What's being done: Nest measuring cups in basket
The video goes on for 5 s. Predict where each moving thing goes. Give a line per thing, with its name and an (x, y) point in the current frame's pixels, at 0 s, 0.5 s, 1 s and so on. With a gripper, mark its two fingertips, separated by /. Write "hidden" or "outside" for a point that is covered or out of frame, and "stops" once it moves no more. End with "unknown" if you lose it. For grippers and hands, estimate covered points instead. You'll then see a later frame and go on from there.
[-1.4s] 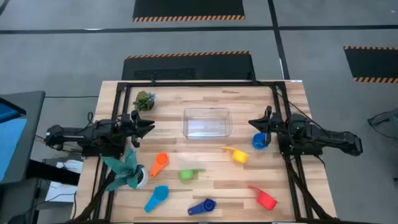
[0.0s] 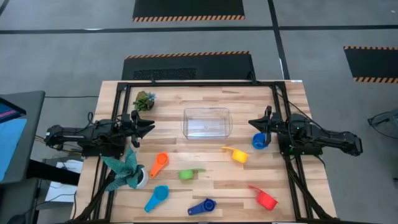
robot's left gripper: (155, 123)/(156, 127) (154, 120)/(154, 122) (152, 115)/(152, 116) (135, 101)/(133, 103) (164, 101)/(163, 107) (224, 122)/(224, 127) (219, 147)/(220, 152) (199, 152)/(200, 157) (188, 156)/(190, 161) (180, 160)/(182, 165) (181, 160)/(183, 165)
robot's right gripper: (248, 122)/(248, 121) (248, 122)/(248, 121) (248, 122)/(248, 121) (255, 112)/(255, 111) (254, 112)/(254, 111) (249, 120)/(249, 119) (254, 133)/(254, 132) (249, 135)/(249, 134) (250, 144)/(250, 143) (247, 146)/(247, 145) (246, 146)/(247, 145)

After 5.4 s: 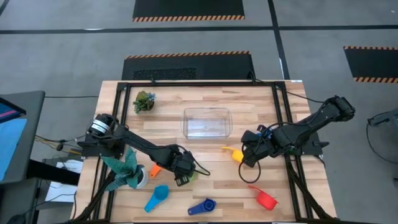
yellow measuring cup: (238, 155) (238, 155) (238, 155) (238, 155) (236, 157) (233, 162) stops
robot's left gripper: (182, 166)/(183, 170) (186, 168)/(187, 173) (194, 161)/(195, 165) (193, 160)/(194, 164) (193, 158)/(194, 163) (194, 152)/(195, 156) (191, 136)/(192, 141) (184, 121)/(186, 125) (183, 121)/(185, 126) (171, 120)/(173, 125) (166, 117)/(168, 122)
robot's right gripper: (246, 146)/(246, 145) (245, 144)/(246, 143) (249, 142)/(249, 141) (244, 144)/(245, 143) (236, 155)/(236, 154) (230, 152)/(230, 152) (230, 135)/(230, 134) (245, 125)/(245, 124) (241, 128)/(241, 126) (231, 134)/(231, 133) (224, 142)/(224, 141)

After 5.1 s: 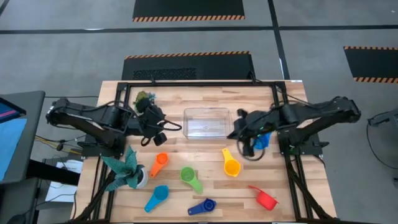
red measuring cup: (265, 198) (265, 198) (265, 198) (265, 198) (261, 201) (255, 206) (249, 211) (247, 212) (246, 212) (248, 208) (241, 189)
robot's left gripper: (166, 116)/(169, 121) (180, 122)/(183, 125) (189, 129)/(190, 134) (189, 123)/(190, 128) (189, 123)/(190, 128) (188, 124)/(188, 129) (190, 128)/(191, 133) (190, 124)/(191, 129) stops
robot's right gripper: (228, 139)/(228, 137) (259, 134)/(259, 133) (268, 152)/(269, 152) (275, 187)/(276, 187) (260, 204)/(260, 204) (254, 201)/(254, 201) (256, 207)/(256, 206) (254, 212)/(254, 212) (252, 218)/(252, 218) (248, 199)/(248, 199) (241, 177)/(241, 177)

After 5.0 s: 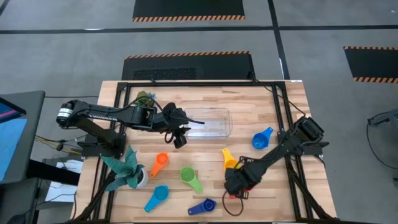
yellow measuring cup: (231, 164) (220, 154) (207, 157) stops
red measuring cup: (241, 189) (234, 166) (225, 156) (224, 154) stops
robot's left gripper: (189, 124)/(190, 128) (188, 124)/(189, 129) (188, 124)/(189, 128) (205, 134)/(206, 139) (227, 152)/(226, 157) (228, 156)/(226, 162) (221, 155)/(219, 160) (224, 154)/(224, 160) (216, 147)/(215, 152) (199, 137)/(199, 140) (194, 136)/(194, 136)
robot's right gripper: (241, 177)/(241, 177) (231, 158)/(232, 158) (218, 152)/(218, 152) (237, 154)/(237, 154) (255, 153)/(255, 152) (256, 157)/(256, 156) (256, 159)/(256, 159) (256, 159)/(256, 159) (271, 153)/(271, 152) (264, 143)/(265, 143) (260, 142)/(260, 142)

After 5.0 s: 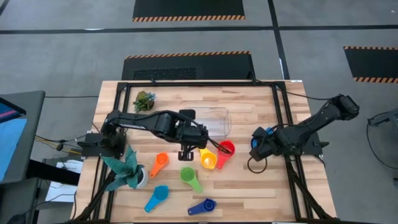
bright blue measuring cup: (261, 139) (261, 141) (254, 149) (252, 151) (251, 152) (250, 161) (249, 169) stops
robot's left gripper: (194, 136)/(194, 136) (192, 140)/(192, 140) (192, 144)/(192, 144) (191, 146)/(191, 146) (192, 143)/(192, 143) (192, 142)/(192, 142) (192, 142)/(192, 142) (210, 160)/(210, 160) (250, 181)/(250, 181) (249, 174)/(246, 180) (241, 174)/(235, 180)
robot's right gripper: (260, 142)/(260, 142) (258, 144)/(258, 143) (246, 155)/(247, 155) (236, 162)/(236, 162) (254, 140)/(254, 140) (250, 141)/(251, 141) (242, 163)/(242, 163) (243, 168)/(243, 167) (266, 156)/(266, 156) (267, 155)/(267, 154) (266, 159)/(266, 159)

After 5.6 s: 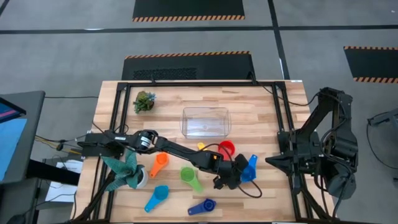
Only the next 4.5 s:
bright blue measuring cup: (248, 170) (247, 170) (246, 167) (248, 166) (236, 159) (228, 151) (226, 148) stops
robot's left gripper: (243, 174)/(237, 179) (241, 176)/(236, 181) (237, 176)/(236, 176) (246, 174)/(246, 174) (239, 165)/(239, 165) (232, 156)/(232, 156) (234, 155)/(234, 155) (235, 153)/(235, 153) (232, 153)/(235, 155) (201, 162)/(201, 166)

